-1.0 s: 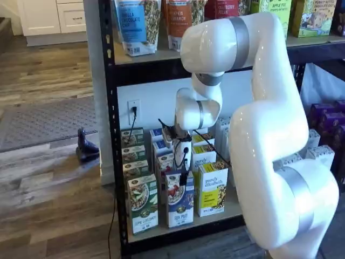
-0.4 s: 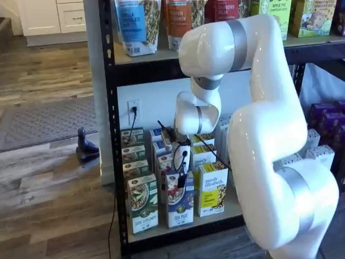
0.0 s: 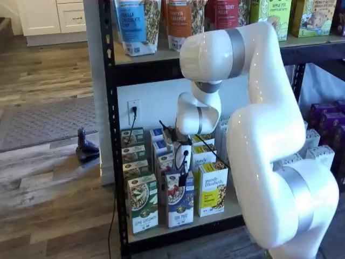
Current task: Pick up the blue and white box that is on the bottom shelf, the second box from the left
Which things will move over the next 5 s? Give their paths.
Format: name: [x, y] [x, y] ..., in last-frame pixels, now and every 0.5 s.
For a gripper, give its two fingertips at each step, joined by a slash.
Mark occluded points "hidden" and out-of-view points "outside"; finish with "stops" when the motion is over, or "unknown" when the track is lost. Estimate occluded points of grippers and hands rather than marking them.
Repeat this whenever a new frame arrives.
robot gripper: [182, 186]/[178, 173] [182, 187]/[178, 175] [182, 192]/[178, 179] [182, 195]/[178, 183] [181, 196]/[177, 184] [181, 197]/[177, 185] [181, 197]/[178, 187] [181, 197]/[178, 188] [181, 196]/[179, 189] [183, 196]/[181, 188] [186, 196]/[184, 189]

